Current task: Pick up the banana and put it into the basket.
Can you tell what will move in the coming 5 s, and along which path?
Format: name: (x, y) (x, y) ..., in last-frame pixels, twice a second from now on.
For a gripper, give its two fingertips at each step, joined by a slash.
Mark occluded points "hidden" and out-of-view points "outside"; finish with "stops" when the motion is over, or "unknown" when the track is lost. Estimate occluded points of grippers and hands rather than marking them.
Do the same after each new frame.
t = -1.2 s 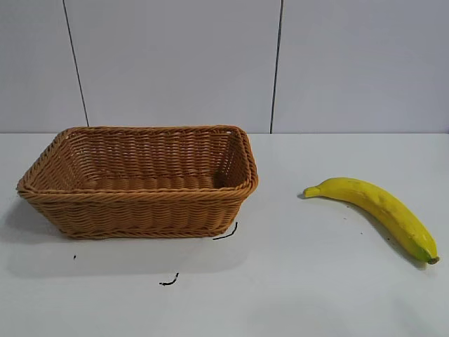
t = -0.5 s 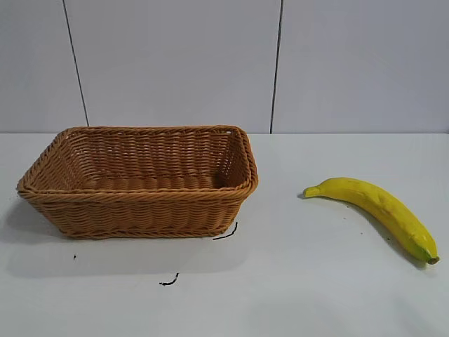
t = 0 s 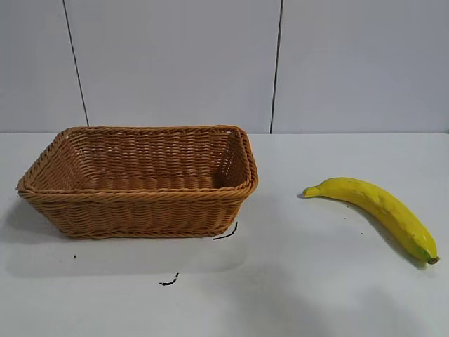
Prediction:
yellow banana: (379, 211) (379, 211) (379, 211) (379, 211) (379, 211) (379, 211) (373, 206) (297, 163) (220, 120) (146, 80) (153, 124)
black robot gripper: outside (379, 121)/(443, 111) (378, 163)/(441, 154) (363, 202)/(423, 194) (357, 210)/(411, 203) (361, 215)/(408, 208) (370, 210)/(395, 202) (296, 168)/(305, 160) (222, 126)/(215, 117) (151, 87)/(128, 77) (144, 109)/(130, 100)

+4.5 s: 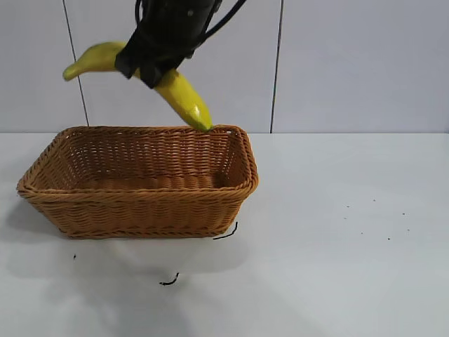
yellow banana: (146, 79) (152, 122) (159, 165) (162, 183) stops
black robot gripper: (151, 86)/(128, 76) (145, 108)/(130, 99) (139, 130)/(131, 123) (194, 124)/(208, 118) (290, 101)/(337, 94) (352, 98)/(416, 95) (374, 131)/(443, 127) outside outside outside outside

